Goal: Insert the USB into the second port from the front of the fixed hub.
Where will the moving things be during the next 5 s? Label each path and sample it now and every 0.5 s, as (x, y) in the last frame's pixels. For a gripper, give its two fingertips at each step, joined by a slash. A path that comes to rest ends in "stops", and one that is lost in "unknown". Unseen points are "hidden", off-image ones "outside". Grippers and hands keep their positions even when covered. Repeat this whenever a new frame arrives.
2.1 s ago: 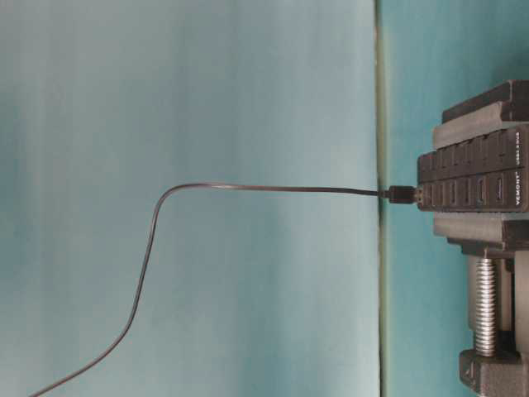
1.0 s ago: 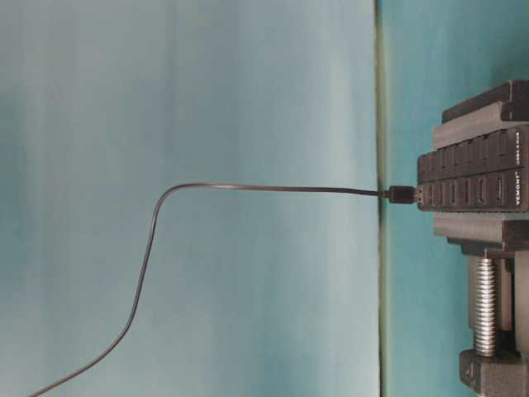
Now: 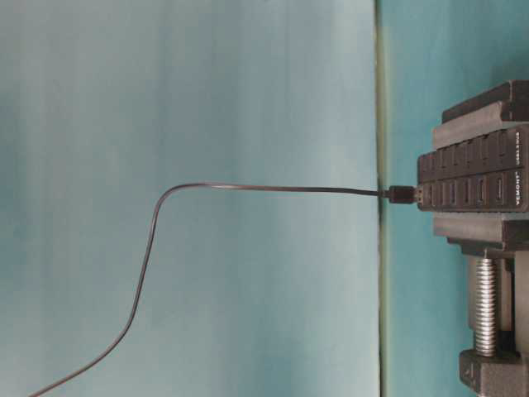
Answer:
black USB plug with cable: (402, 194) (402, 194) (402, 194) (402, 194) (402, 194) (402, 194) (402, 194) (402, 194) (402, 194) (402, 194) (386, 198)
robot's right gripper: outside (315, 47)/(315, 47) (343, 110)/(343, 110) (364, 165)/(364, 165) (371, 166)/(370, 166) (390, 171)/(362, 169) (410, 200)/(370, 194) (417, 214)/(377, 206) (406, 210)/(389, 207) (403, 204)/(400, 203) (390, 207)/(387, 207)

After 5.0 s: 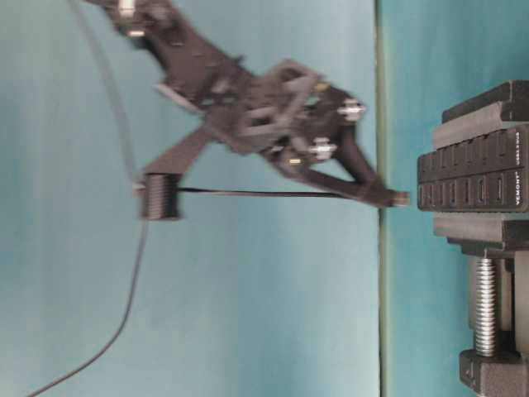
black USB plug with cable: (386, 198) (353, 194) (319, 191) (310, 190) (336, 192) (396, 199) (427, 194) (447, 192) (452, 192) (455, 192) (457, 192)
robot's right gripper: (388, 207)/(385, 207) (324, 199)/(321, 198) (290, 196)/(288, 196) (295, 199)/(293, 199) (326, 199)/(324, 199) (392, 209)/(388, 209) (432, 207)/(429, 207) (445, 202)/(440, 202) (451, 203)/(447, 203) (458, 202)/(454, 202) (469, 194)/(465, 194)

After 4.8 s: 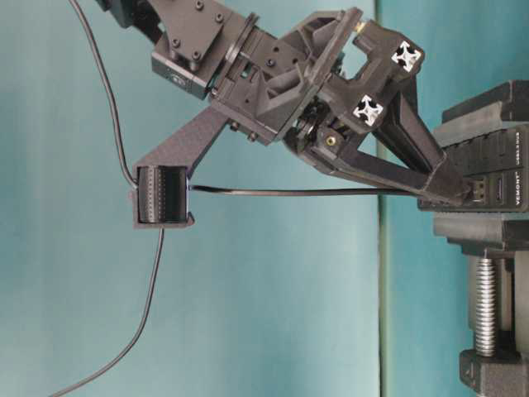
robot's right gripper: (464, 197)/(460, 197) (475, 190)/(471, 190) (491, 183)/(487, 183) (501, 178)/(496, 178) (502, 177)/(497, 177) (523, 172)/(481, 176) (504, 159)/(447, 167) (480, 162)/(427, 169) (479, 162)/(427, 169) (456, 164)/(409, 171) (412, 160)/(373, 167)

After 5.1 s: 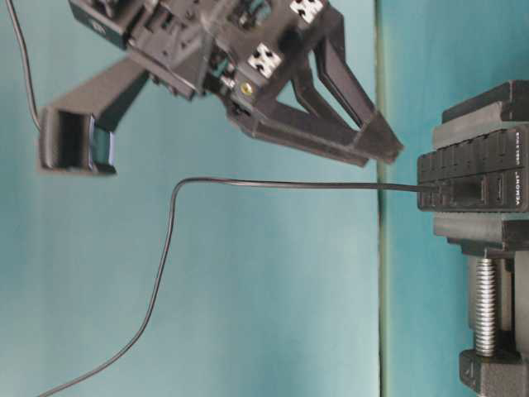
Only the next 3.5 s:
robot's right gripper: (406, 154)/(368, 162) (384, 136)/(351, 148) (395, 120)/(360, 136) (392, 126)/(358, 142) stops

